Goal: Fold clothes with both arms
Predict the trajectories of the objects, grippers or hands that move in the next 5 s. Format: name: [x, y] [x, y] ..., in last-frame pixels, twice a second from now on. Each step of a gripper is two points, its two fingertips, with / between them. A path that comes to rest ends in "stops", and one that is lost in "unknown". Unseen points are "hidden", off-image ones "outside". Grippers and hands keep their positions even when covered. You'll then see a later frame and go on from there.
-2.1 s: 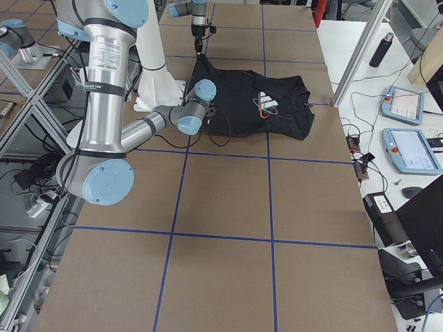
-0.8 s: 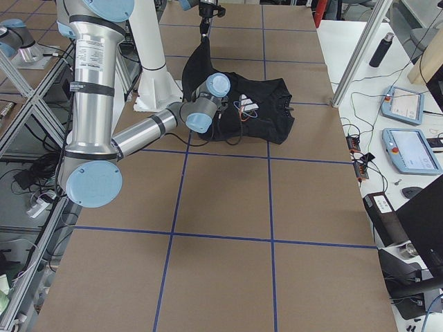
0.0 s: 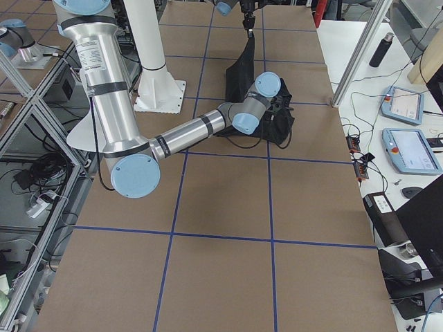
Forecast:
robot's left gripper: [249, 38]/[249, 38] [261, 48]/[261, 48] [265, 54]/[265, 54] [269, 62]/[269, 62] [269, 64]/[269, 64] [271, 64]/[271, 64] [271, 64]/[271, 64] [272, 64]/[272, 64] [272, 64]/[272, 64] [272, 63]/[275, 63] [271, 59]/[278, 59]
robot's right gripper: [246, 106]/[246, 106] [271, 112]/[271, 112] [279, 119]/[279, 119] [277, 120]/[277, 120] [278, 123]/[278, 123] [283, 130]/[282, 131] [284, 130]/[284, 130] [285, 125]/[285, 125] [286, 122]/[285, 122] [288, 121]/[284, 129] [287, 114]/[279, 130]

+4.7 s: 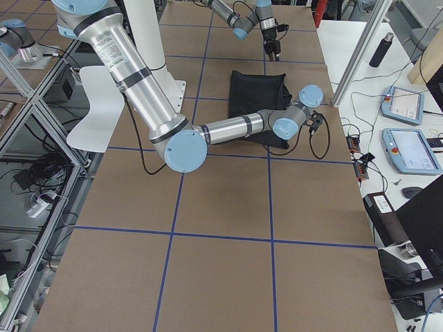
black printed T-shirt: [260, 108] [260, 108] [260, 108] [260, 108] [260, 108] [260, 108] [257, 108] [242, 110] [229, 111] stops
robot's left gripper: [272, 62]/[276, 61] [271, 59]/[278, 58] [273, 55]/[280, 54] [273, 55]/[280, 54] [272, 56]/[280, 55] [272, 56]/[280, 55] [272, 56]/[280, 55] [271, 56]/[279, 55] [270, 56]/[278, 55] [263, 59]/[270, 58] [239, 64]/[244, 65]
robot's right gripper: [290, 119]/[283, 132] [277, 113]/[270, 129] [243, 119]/[237, 133] [238, 121]/[232, 136] [234, 128]/[228, 142] [231, 131]/[227, 140] [230, 128]/[230, 129] [207, 119]/[206, 120] [178, 101]/[177, 101] [192, 92]/[187, 103] [217, 90]/[210, 106]

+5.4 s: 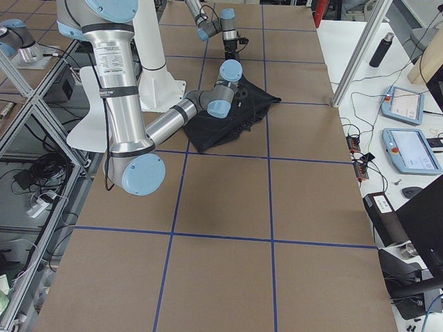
black printed T-shirt: [226, 111] [226, 111] [226, 111] [229, 110] [234, 106] [240, 102] [247, 101] [252, 100] [257, 100] stops
robot's left gripper: [230, 70]/[236, 71] [232, 75]/[238, 76] [234, 76]/[239, 77] [237, 77]/[238, 77] [245, 72]/[245, 72] [262, 68]/[262, 68] [282, 76]/[282, 76] [291, 75]/[291, 75] [293, 74]/[294, 74] [291, 67]/[298, 70] [281, 56]/[287, 61]
robot's right gripper: [223, 88]/[216, 104] [224, 88]/[217, 104] [224, 88]/[217, 104] [224, 88]/[217, 104] [224, 88]/[217, 104] [225, 89]/[217, 105] [225, 90]/[218, 106] [227, 91]/[219, 107] [227, 92]/[220, 108] [231, 90]/[225, 107] [229, 97]/[228, 113]

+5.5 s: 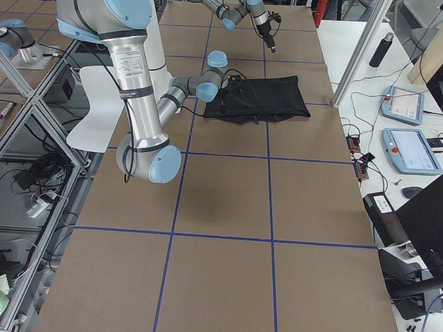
robot's right gripper: [221, 99]/[223, 112] [213, 100]/[218, 111] [211, 104]/[216, 114] [210, 109]/[214, 118] [209, 112]/[214, 121] [211, 113]/[215, 123] [213, 118]/[217, 128] [218, 112]/[221, 123] [225, 105]/[228, 115] [228, 109]/[232, 119] [229, 113]/[233, 123]

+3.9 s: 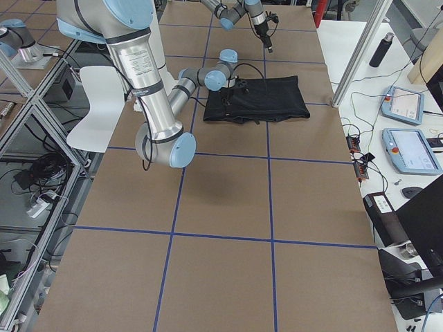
robot's right gripper: [222, 106]/[226, 117] [228, 108]/[232, 118] [229, 113]/[233, 122] [232, 115]/[236, 125] [235, 120]/[239, 130] [237, 112]/[241, 123] [237, 105]/[242, 115] [237, 109]/[242, 118] [236, 112]/[241, 121] [237, 113]/[242, 123] [240, 118]/[245, 127]

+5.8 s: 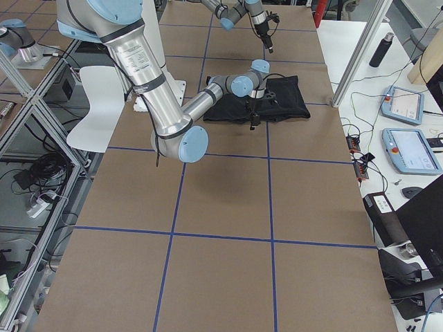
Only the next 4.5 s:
robot's left gripper: [267, 48]/[271, 53] [267, 49]/[270, 53] [266, 49]/[270, 53] [266, 49]/[270, 53] [267, 49]/[271, 53] [267, 48]/[271, 52] [259, 43]/[261, 45] [242, 51]/[246, 50] [219, 68]/[223, 68] [207, 76]/[211, 77]
robot's right gripper: [247, 118]/[251, 129] [256, 105]/[261, 115] [269, 107]/[274, 117] [273, 112]/[278, 121] [278, 125]/[285, 134] [283, 118]/[290, 130] [263, 108]/[266, 121] [248, 97]/[249, 113] [244, 95]/[243, 111] [243, 95]/[243, 111]

